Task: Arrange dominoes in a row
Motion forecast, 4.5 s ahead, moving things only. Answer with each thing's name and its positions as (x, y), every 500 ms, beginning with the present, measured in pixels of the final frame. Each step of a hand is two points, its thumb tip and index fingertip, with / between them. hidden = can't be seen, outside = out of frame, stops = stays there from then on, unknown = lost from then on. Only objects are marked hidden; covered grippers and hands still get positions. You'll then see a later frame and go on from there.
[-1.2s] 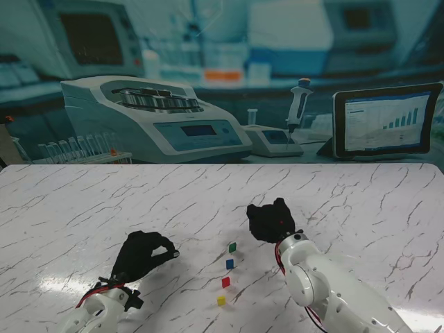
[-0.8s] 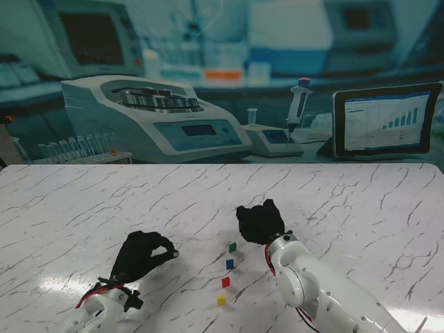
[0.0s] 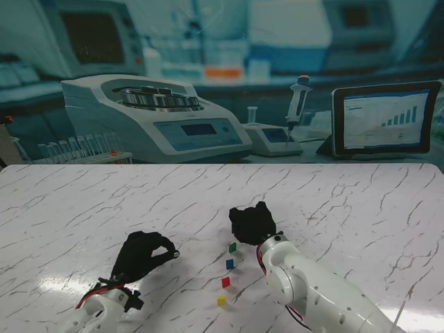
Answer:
left hand: (177, 254)/(173, 250) (177, 254)/(173, 250) (177, 254)/(173, 250) (176, 254)/(173, 250) (176, 254)/(173, 250) (177, 255)/(174, 250) (178, 256)/(175, 246) (178, 257)/(177, 242) stops
right hand: (235, 231)/(234, 223) (235, 231)/(233, 223) (234, 233)/(233, 223) (234, 233)/(233, 221) (233, 230)/(234, 217) (255, 228)/(257, 207) (275, 241)/(279, 218) (297, 255)/(301, 229) (310, 265)/(315, 237) (313, 267)/(318, 239)

